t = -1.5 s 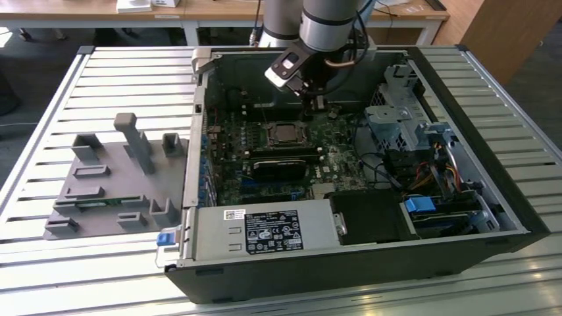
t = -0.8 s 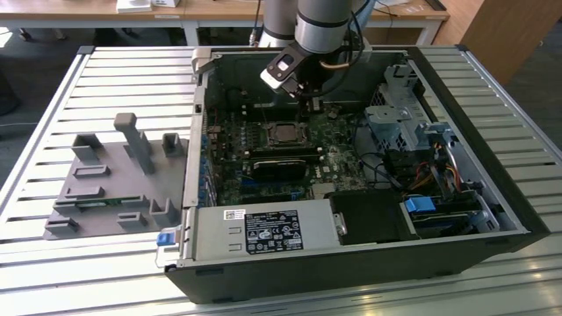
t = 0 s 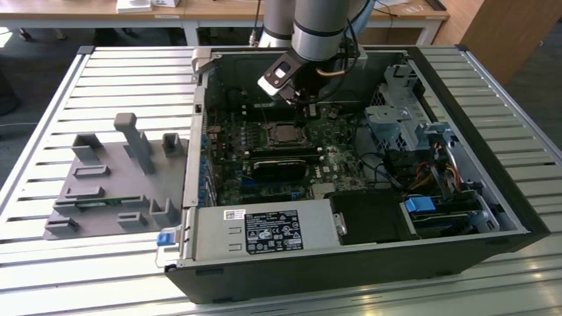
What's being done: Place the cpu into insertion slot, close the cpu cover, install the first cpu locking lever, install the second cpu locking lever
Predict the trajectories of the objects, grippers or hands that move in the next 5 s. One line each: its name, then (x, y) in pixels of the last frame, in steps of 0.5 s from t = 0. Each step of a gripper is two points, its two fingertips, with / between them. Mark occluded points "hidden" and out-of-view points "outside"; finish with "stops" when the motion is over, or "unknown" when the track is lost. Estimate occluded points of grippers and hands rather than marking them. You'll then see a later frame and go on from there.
metal CPU locking lever: (301, 132) (300, 132) (298, 133) (297, 134) (296, 135) (294, 136) (293, 138) (291, 139) stops
gripper: (300, 136)/(300, 135) (297, 137)/(297, 136) (294, 137)/(294, 137) (291, 138)/(291, 138) (288, 139)/(288, 139) (286, 140)/(286, 140) (283, 140)/(283, 140) (279, 141)/(279, 141) stops

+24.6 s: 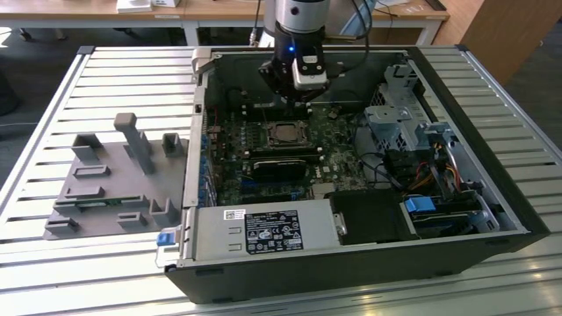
gripper: (290, 123)/(290, 123) (290, 123)/(290, 123) (290, 123)/(290, 123) (290, 123)/(290, 123) (290, 123)/(290, 123) (290, 124)/(290, 124) (288, 124)/(288, 124) (281, 124)/(281, 124) (275, 125)/(275, 125) (271, 125)/(271, 125) (269, 125)/(268, 125)

